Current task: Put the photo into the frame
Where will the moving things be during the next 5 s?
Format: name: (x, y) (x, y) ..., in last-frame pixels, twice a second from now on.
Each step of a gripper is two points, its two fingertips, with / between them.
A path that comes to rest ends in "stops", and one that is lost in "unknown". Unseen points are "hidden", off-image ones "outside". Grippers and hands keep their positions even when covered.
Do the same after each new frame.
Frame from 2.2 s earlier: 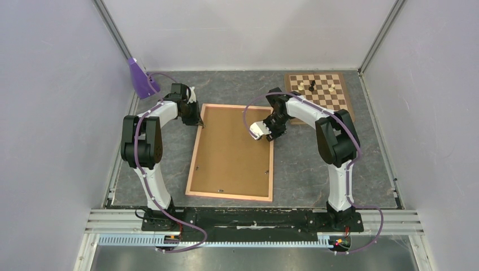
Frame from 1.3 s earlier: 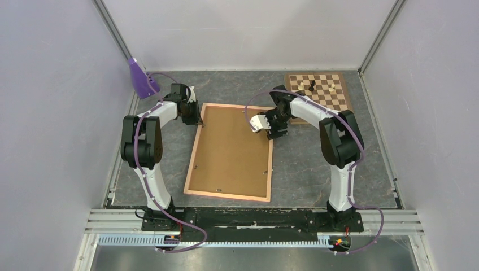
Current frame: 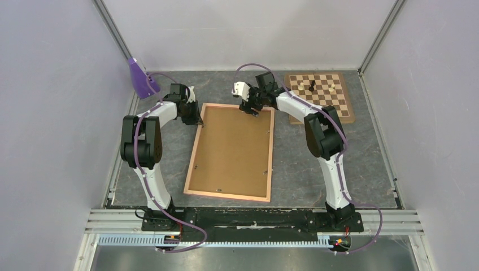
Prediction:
wooden picture frame: (233, 151) (233, 151) (233, 151) (233, 151) (233, 151) (235, 150) (235, 150) (235, 150) (238, 149) (252, 142) (254, 142)
robot's left gripper: (201, 124)/(203, 123) (201, 124)/(203, 123) (201, 124)/(203, 123) (201, 124)/(203, 123) (201, 124)/(203, 123) (201, 124)/(204, 123) (202, 124)/(204, 123) (202, 124)/(204, 123) (204, 124)/(206, 123) (212, 125)/(214, 123) (212, 128)/(218, 124)
robot's right gripper: (247, 112)/(250, 98) (245, 110)/(248, 97) (244, 112)/(248, 100) (244, 111)/(247, 102) (245, 109)/(248, 103) (246, 107)/(249, 102) (247, 108)/(253, 100) (246, 99)/(255, 88) (245, 109)/(253, 98) (241, 123)/(246, 112) (234, 127)/(238, 116)

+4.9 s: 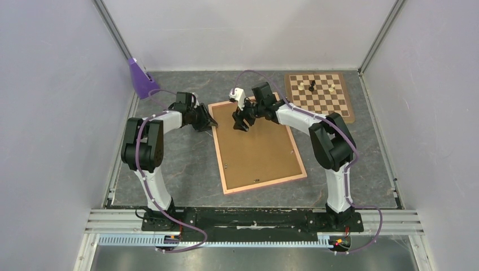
robot's right gripper: (234, 127)/(238, 117) (254, 128)/(259, 117) (285, 137)/(291, 131) (288, 134)/(295, 130) stops

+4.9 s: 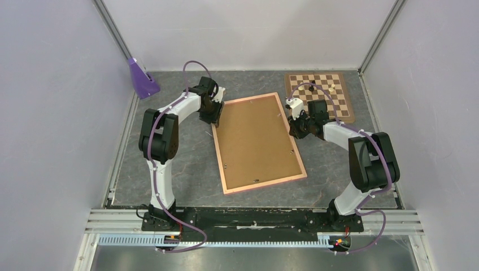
robot's left gripper: (212, 124)/(218, 125) (212, 123)/(218, 125) (211, 122)/(217, 125) (211, 122)/(218, 125) (208, 127)/(218, 131) (211, 131)/(221, 135) (214, 142)/(223, 150) (208, 150)/(222, 159) (212, 156)/(225, 164) stops
robot's right gripper: (290, 133)/(292, 132) (295, 134)/(296, 133) (292, 136)/(297, 132) (289, 134)/(296, 129) (287, 139)/(295, 132) (282, 147)/(289, 137) (290, 143)/(297, 135) (293, 141)/(301, 134) (294, 142)/(301, 135) (288, 144)/(295, 139) (288, 141)/(291, 139)

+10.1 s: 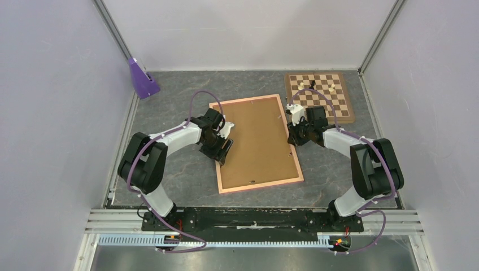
robot's left gripper: (212, 157)/(223, 163) (213, 158)/(223, 163) (214, 159)/(223, 165) (215, 161)/(222, 165) (215, 161)/(222, 166) (215, 161)/(222, 166) (214, 160)/(223, 166) (215, 159)/(225, 165) (213, 157)/(225, 162) (209, 139)/(222, 141) (208, 130)/(219, 131)

